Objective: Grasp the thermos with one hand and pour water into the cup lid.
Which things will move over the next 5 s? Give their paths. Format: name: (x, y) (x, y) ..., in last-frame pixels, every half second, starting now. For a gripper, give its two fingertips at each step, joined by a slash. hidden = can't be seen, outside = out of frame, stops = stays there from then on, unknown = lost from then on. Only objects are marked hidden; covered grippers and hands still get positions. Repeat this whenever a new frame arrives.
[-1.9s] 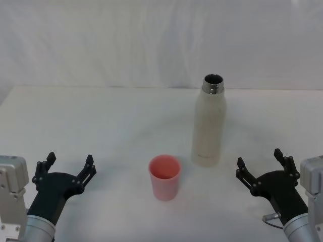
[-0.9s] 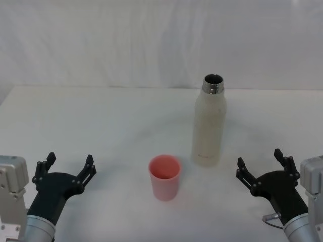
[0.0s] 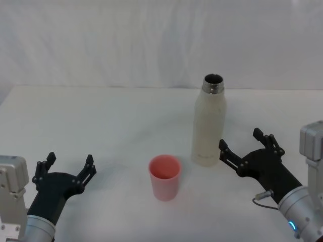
robot's right gripper: (223, 141)/(255, 132) (214, 141)/(245, 131) (206, 143)/(236, 132) (203, 141)/(233, 130) (199, 136)/(229, 126) (198, 134)/(227, 124) (197, 130)/(226, 122) (195, 127)/(225, 119) (193, 127)/(223, 119) stops

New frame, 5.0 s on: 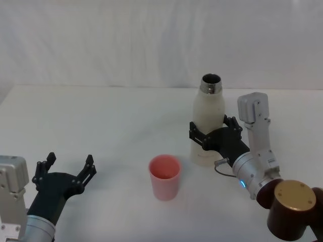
cream thermos with steel neck: (208, 122) (208, 122) (208, 122) (213, 117) (222, 113) (231, 111) (228, 120) (224, 128) (222, 136) stops
robot's right gripper: (193, 124)/(222, 117) (193, 124)/(221, 117) (193, 124)/(221, 117) (197, 122)/(226, 113) (210, 118)/(240, 103) (214, 126)/(241, 104) (210, 139)/(230, 113) (211, 144)/(228, 116) (212, 149)/(224, 120) (212, 151)/(221, 121) (213, 151)/(219, 122)

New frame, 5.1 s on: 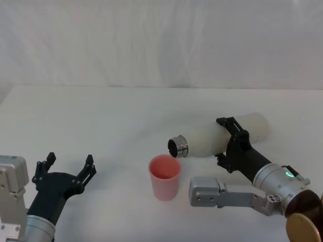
cream thermos with steel neck: (221, 136) (220, 135) (220, 135) (220, 133) (220, 130) (220, 131) (220, 131) (220, 131) (220, 131) (220, 130) (225, 122)
robot's right gripper: (213, 151)/(219, 122) (214, 152)/(219, 123) (213, 151)/(217, 122) (214, 149)/(216, 121) (213, 148)/(216, 120) (213, 148)/(216, 120) (214, 148)/(216, 119) (214, 147)/(216, 119) (213, 147)/(215, 119) (213, 147)/(216, 118) (215, 138)/(224, 109)

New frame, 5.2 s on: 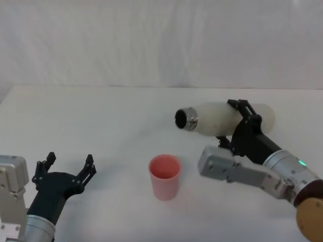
cream thermos with steel neck: (227, 119) (228, 111) (227, 112) (218, 114) (207, 116) (204, 120) (205, 123) (206, 125) stops
robot's right gripper: (217, 132)/(232, 103) (213, 125)/(239, 102) (213, 121)/(240, 106) (204, 118)/(231, 108) (192, 121)/(219, 112) (190, 125)/(217, 115) (192, 128)/(219, 119) stops

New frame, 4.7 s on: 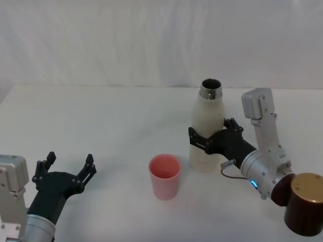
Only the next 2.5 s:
robot's right gripper: (191, 130)/(219, 120) (194, 131)/(222, 121) (199, 132)/(227, 122) (198, 133)/(227, 123) (207, 136)/(237, 125) (213, 153)/(243, 140)

